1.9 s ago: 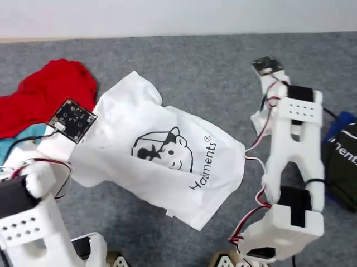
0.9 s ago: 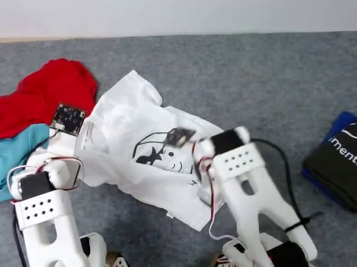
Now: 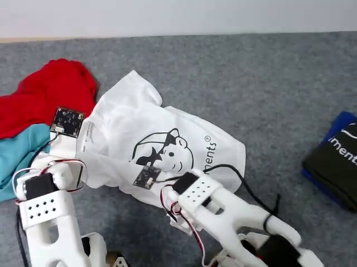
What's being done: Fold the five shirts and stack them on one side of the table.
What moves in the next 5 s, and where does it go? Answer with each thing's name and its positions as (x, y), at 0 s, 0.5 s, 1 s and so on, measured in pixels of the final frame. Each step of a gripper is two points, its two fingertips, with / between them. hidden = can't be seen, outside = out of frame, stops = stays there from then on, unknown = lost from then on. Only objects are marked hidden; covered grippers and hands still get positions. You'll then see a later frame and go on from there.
white printed T-shirt: (157, 151) (155, 150) (147, 143) (141, 121) (134, 122) (135, 142) (141, 160) (148, 178) (160, 165) (167, 156) (170, 146)
left gripper: (68, 160)/(73, 161) (67, 160)/(72, 161) (56, 146)/(61, 146) (38, 115)/(44, 114) (12, 93)/(16, 95) (9, 96)/(12, 98) (23, 108)/(27, 109) (38, 120)/(43, 120) (77, 105)/(82, 105) (97, 93)/(102, 94) (100, 83)/(107, 85)
right gripper: (180, 226)/(191, 219) (183, 218)/(189, 214) (187, 192)/(191, 189) (218, 131)/(222, 129) (253, 91)/(258, 89) (261, 97)/(266, 94) (255, 118)/(260, 115) (249, 139)/(254, 136) (237, 110)/(242, 107) (236, 94)/(241, 92) (245, 81)/(252, 79)

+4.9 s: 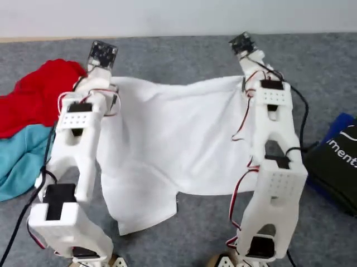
left gripper: (102, 83)/(108, 85) (91, 81)/(107, 83) (90, 86)/(106, 89) (89, 92)/(105, 95) (90, 93)/(106, 96) (91, 95)/(106, 97) (93, 100)/(107, 103) (96, 109)/(107, 111) (97, 112)/(107, 114) stops
right gripper: (245, 82)/(250, 80) (248, 78)/(261, 76) (235, 108)/(248, 108) (222, 138)/(235, 139) (231, 141)/(240, 146) (235, 142)/(243, 147) (237, 142)/(243, 146) (239, 138)/(244, 141) (244, 130)/(248, 132) (249, 120)/(254, 121) (252, 112)/(258, 112)

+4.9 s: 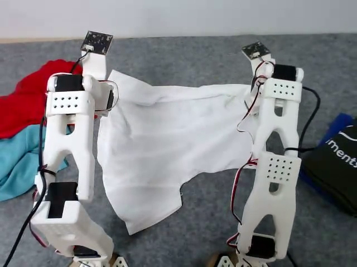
left gripper: (97, 112)/(107, 114) (99, 112)/(109, 114) (101, 112)/(111, 114) (99, 112)/(109, 114) (93, 114)/(103, 116) (94, 117)/(104, 120) (94, 117)/(104, 120) (105, 126)/(114, 130) (124, 160)/(131, 167) (138, 202)/(145, 217) (140, 207)/(144, 217)
right gripper: (252, 112)/(257, 112) (255, 112)/(262, 113) (258, 112)/(267, 113) (260, 129)/(269, 132) (253, 158)/(261, 164) (244, 159)/(251, 167) (246, 159)/(251, 163) (250, 157)/(254, 160) (256, 154)/(259, 157) (259, 151)/(263, 154) (259, 149)/(263, 152)

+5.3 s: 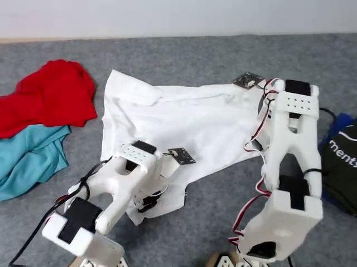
white printed T-shirt: (174, 139) (177, 121) (167, 122) (149, 162) (155, 167) (170, 161) (170, 133) (170, 106) (169, 121) (168, 135) (166, 144)
left gripper: (140, 208)/(142, 212) (129, 159)/(132, 162) (54, 66)/(58, 65) (1, 114)/(7, 113) (22, 122)/(27, 123) (85, 96)/(90, 98) (97, 65)/(102, 67) (108, 33)/(113, 36) (106, 73)/(109, 76) (103, 113)/(105, 117) (102, 157)/(103, 162)
right gripper: (259, 148)/(263, 151) (266, 133)/(270, 135) (274, 128)/(279, 126) (307, 121)/(315, 119) (309, 127)/(316, 125) (268, 116)/(273, 113) (260, 80)/(265, 77) (253, 43)/(257, 41) (253, 74)/(257, 74) (254, 105)/(257, 107) (255, 128)/(258, 132)

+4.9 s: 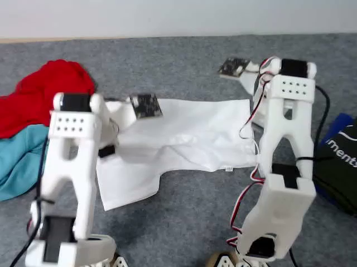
left gripper: (102, 152)/(103, 156) (103, 179)/(104, 186) (102, 169)/(105, 176) (106, 145)/(113, 151) (100, 125)/(109, 132) (95, 115)/(104, 121) (96, 117)/(102, 122) (98, 118)/(102, 121) (101, 114)/(106, 116) (103, 110)/(108, 112) (89, 88)/(100, 91)
right gripper: (255, 127)/(258, 130) (254, 134)/(258, 138) (254, 135)/(258, 140) (254, 134)/(259, 140) (253, 136)/(259, 142) (245, 129)/(255, 132) (239, 122)/(250, 121) (236, 118)/(246, 116) (235, 116)/(242, 114) (235, 114)/(240, 113) (229, 103)/(239, 101)

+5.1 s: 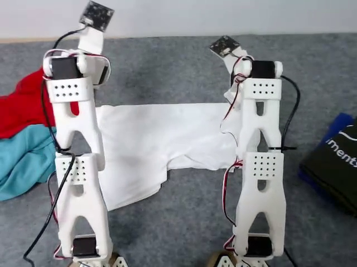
left gripper: (86, 83)/(98, 87) (86, 94)/(96, 98) (90, 105)/(98, 107) (90, 105)/(98, 107) (90, 105)/(98, 107) (91, 105)/(98, 107) (98, 109)/(105, 113) (120, 133)/(127, 139) (119, 165)/(124, 173) (112, 178)/(118, 186) (108, 170)/(113, 177)
right gripper: (228, 101)/(239, 98) (233, 128)/(243, 130) (235, 142)/(243, 149) (239, 144)/(245, 149) (244, 140)/(248, 142) (250, 146)/(255, 150) (253, 156)/(259, 161) (241, 128)/(251, 127) (237, 120)/(248, 118) (240, 111)/(247, 109) (242, 103)/(252, 101)

